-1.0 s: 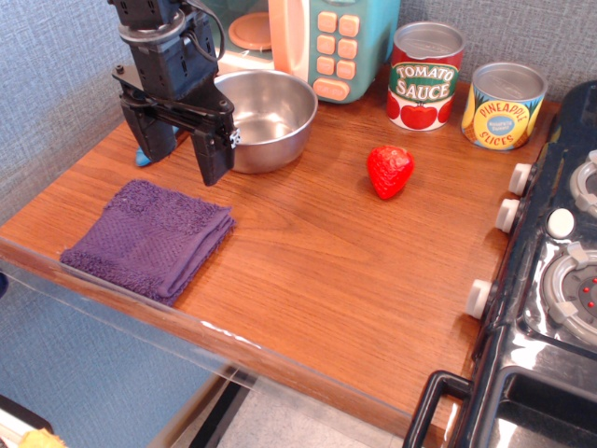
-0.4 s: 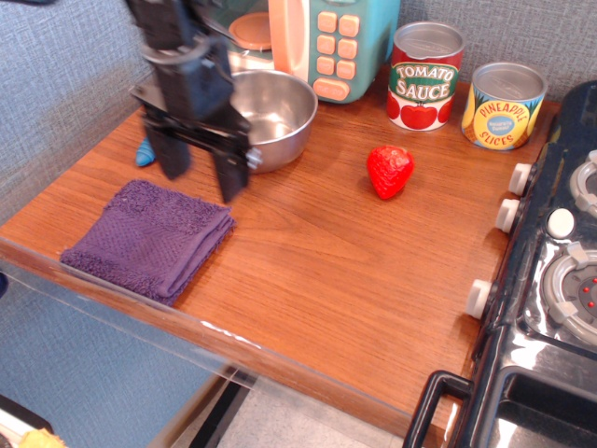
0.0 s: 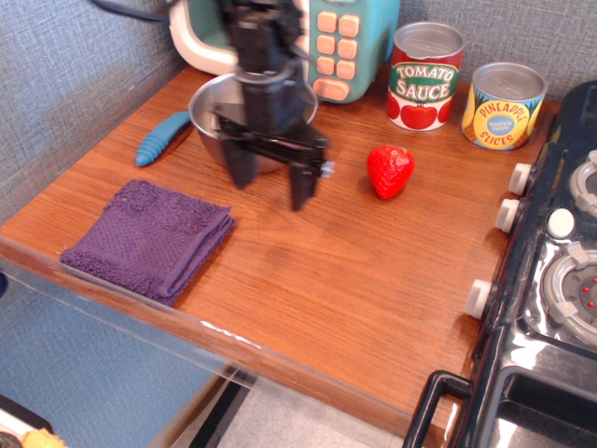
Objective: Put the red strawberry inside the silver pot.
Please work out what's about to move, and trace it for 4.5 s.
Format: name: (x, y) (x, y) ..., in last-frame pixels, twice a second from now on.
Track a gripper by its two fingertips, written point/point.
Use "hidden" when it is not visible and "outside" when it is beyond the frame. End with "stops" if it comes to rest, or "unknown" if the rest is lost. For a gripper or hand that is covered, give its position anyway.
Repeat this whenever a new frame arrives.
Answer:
red toy strawberry: (390, 171) (390, 171) (390, 171) (392, 172) (396, 175) (396, 174) (382, 133) (274, 73) (248, 90) (274, 114)
black robot gripper: (243, 186)/(298, 207) (330, 153)/(388, 171) (355, 141)/(413, 159) (365, 154)/(421, 173) (364, 186)/(419, 204) (368, 184)/(417, 202) (355, 143)/(404, 161) (248, 86)/(298, 101) (215, 85)/(271, 96) (225, 76)/(284, 88)

